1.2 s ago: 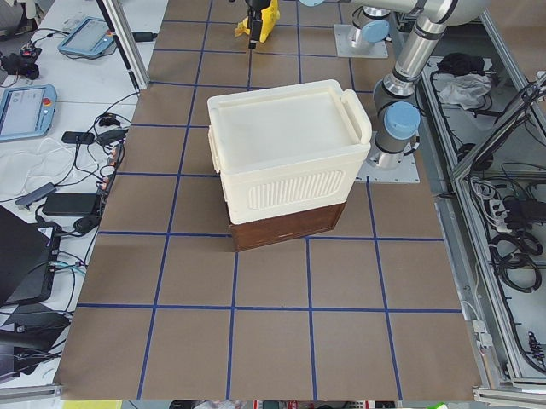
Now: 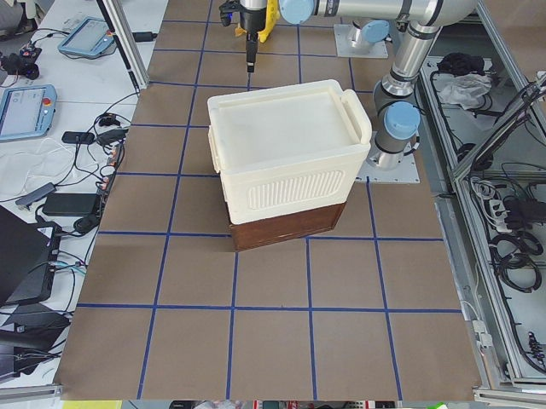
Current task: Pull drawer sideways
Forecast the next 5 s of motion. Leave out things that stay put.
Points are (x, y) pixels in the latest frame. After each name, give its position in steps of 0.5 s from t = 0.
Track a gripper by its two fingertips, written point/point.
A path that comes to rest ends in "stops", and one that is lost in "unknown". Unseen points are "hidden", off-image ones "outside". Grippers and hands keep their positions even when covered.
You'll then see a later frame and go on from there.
black two-finger gripper: (250, 72)/(251, 68) (249, 89)/(250, 84) (249, 105)/(250, 101) (248, 122)/(249, 117) (249, 130)/(250, 125) (249, 138)/(250, 133) (250, 146)/(251, 140) (251, 149)/(252, 143) (252, 153)/(253, 147) stops

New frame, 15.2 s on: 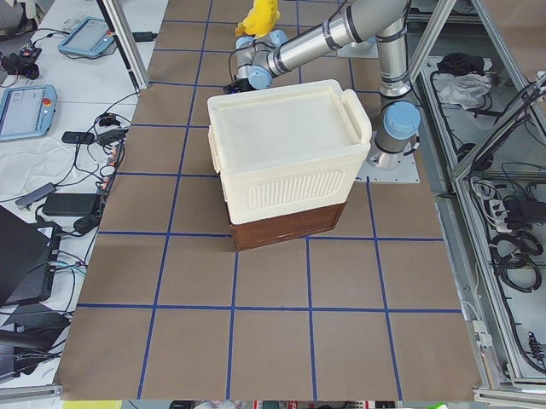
black two-finger gripper: (248, 137)/(249, 132) (249, 138)/(249, 133) (249, 139)/(250, 134) (248, 138)/(249, 134) (248, 138)/(249, 133) (249, 136)/(249, 131) (251, 133)/(251, 128) (253, 131)/(253, 126) (250, 126)/(252, 121) (245, 120)/(246, 115) (247, 96)/(249, 91)

